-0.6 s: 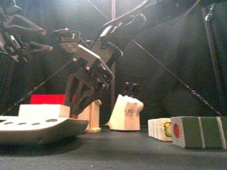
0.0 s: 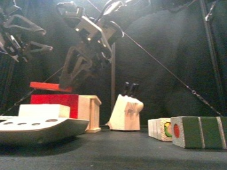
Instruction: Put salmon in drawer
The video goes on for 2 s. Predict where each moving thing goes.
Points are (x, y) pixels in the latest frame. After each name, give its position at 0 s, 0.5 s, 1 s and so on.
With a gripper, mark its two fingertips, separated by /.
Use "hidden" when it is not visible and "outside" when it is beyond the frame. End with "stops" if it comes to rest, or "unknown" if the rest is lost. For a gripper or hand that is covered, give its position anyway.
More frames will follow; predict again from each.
orange salmon slice: (51, 87) (56, 86) (61, 86) (61, 89) (60, 92)
right gripper: (62, 89)/(70, 88) (66, 88)/(73, 88) (69, 88)/(76, 88) (69, 91)/(76, 90) (69, 93)/(76, 93)

